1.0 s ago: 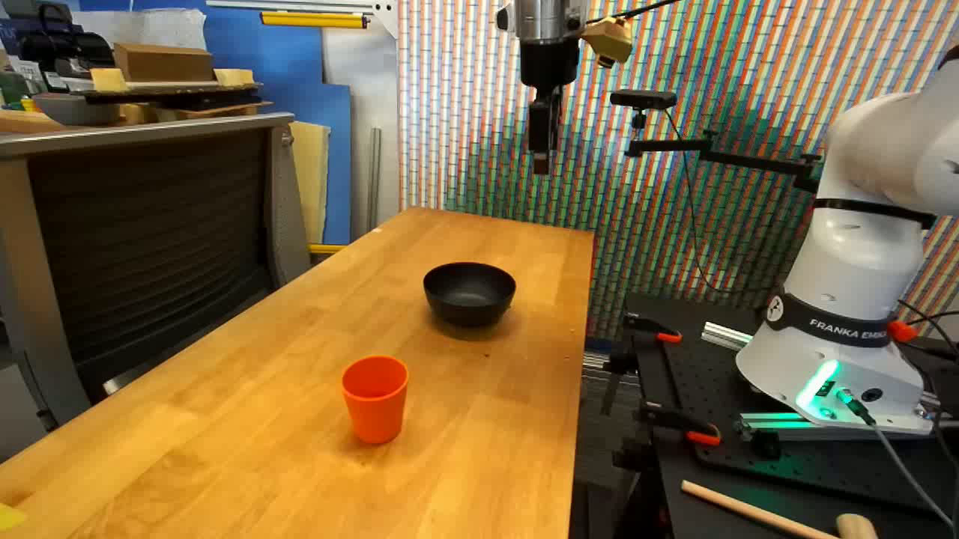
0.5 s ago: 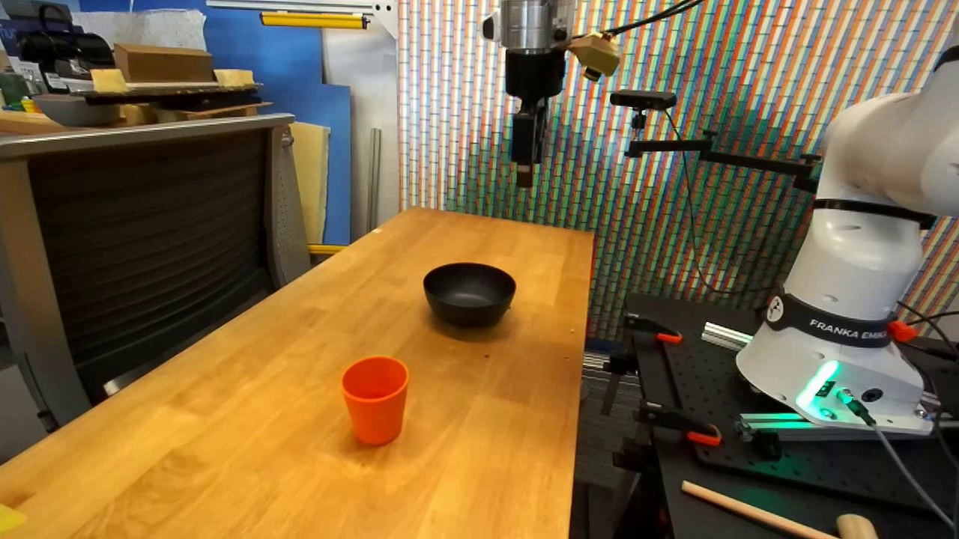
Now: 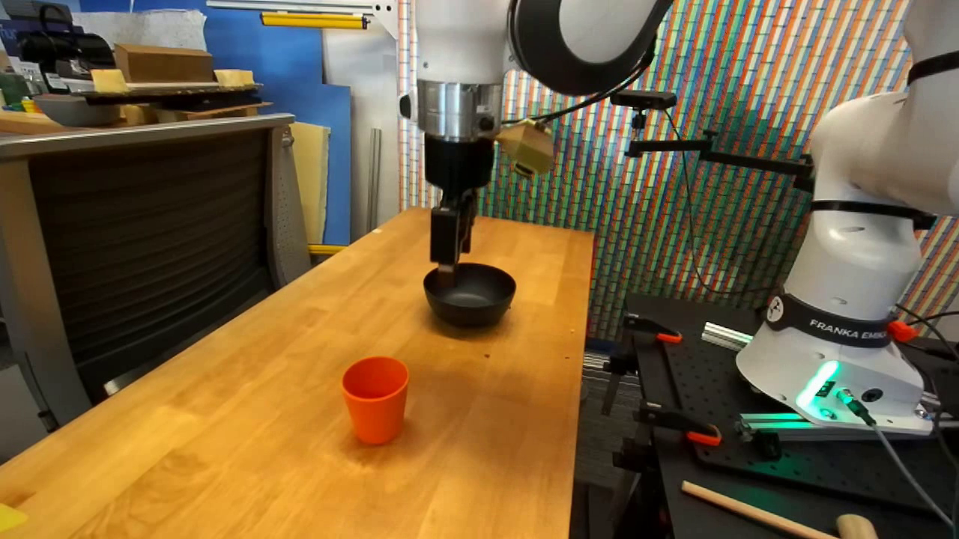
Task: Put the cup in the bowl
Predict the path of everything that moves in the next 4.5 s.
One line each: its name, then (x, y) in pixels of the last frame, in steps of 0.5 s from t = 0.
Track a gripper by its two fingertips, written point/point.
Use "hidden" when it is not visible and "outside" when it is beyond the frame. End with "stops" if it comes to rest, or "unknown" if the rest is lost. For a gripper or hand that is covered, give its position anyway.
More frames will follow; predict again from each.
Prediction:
orange plastic cup: (375, 400) (375, 400) (375, 400) (402, 323) (429, 245) (470, 269) (461, 288) stops
gripper: (461, 252)/(449, 285) (397, 327)/(381, 373) (391, 373)/(384, 393) (368, 339)/(367, 341) (429, 230)/(428, 231) (484, 267)/(482, 268) (485, 278)/(469, 282) (492, 217)/(462, 224) (534, 153)/(520, 152) (543, 146)/(532, 143)

